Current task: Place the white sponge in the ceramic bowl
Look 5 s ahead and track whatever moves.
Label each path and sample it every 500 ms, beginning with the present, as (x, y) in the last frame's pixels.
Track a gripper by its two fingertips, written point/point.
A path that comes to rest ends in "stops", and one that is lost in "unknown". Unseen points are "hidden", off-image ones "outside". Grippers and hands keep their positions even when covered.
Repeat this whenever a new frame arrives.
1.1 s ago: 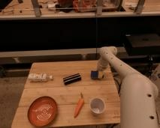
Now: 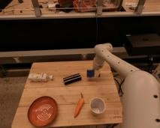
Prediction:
blue sponge: (94, 73) (92, 74) (91, 75) (90, 76) (88, 76) (87, 77) (86, 78) (85, 79) stops
robot's right gripper: (94, 72)/(94, 72) (91, 73)/(90, 72) (86, 73)/(86, 73) (84, 75)/(83, 72) (84, 77)/(81, 70) (85, 78)/(80, 69) (82, 77)/(79, 71) (79, 75)/(79, 74) (82, 78)/(79, 71) (84, 81)/(78, 69) (84, 81)/(78, 69)

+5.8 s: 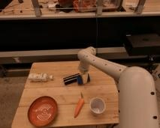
blue sponge: (84, 79) (84, 79) (84, 80) (83, 80) (83, 80) (83, 80) (83, 79) (82, 80) (80, 80) (78, 81) (75, 82)
robot's right gripper: (84, 81)/(78, 69) (83, 81)/(78, 69) (84, 82)/(79, 69) (85, 83)/(81, 72) (84, 80)/(83, 76) (83, 78)/(83, 77) (83, 78)/(82, 78) (82, 78)/(81, 77) (81, 78)/(81, 77) (80, 78)/(80, 77) (78, 78)/(77, 77)

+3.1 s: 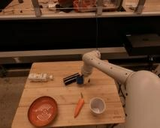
blue sponge: (83, 79) (81, 80) (79, 81) (77, 81) (75, 82) (73, 82) (71, 83) (69, 83) (67, 84) (65, 85) (63, 85)
robot's right gripper: (83, 78)/(82, 77) (82, 78)/(81, 77) (81, 78)/(81, 77) (80, 78)/(80, 77) (78, 78)/(77, 77) (75, 78)/(74, 78) (71, 79)/(70, 78) (67, 81)/(67, 80) (65, 82)/(65, 81) (64, 82)/(63, 82) (63, 83)/(62, 82)

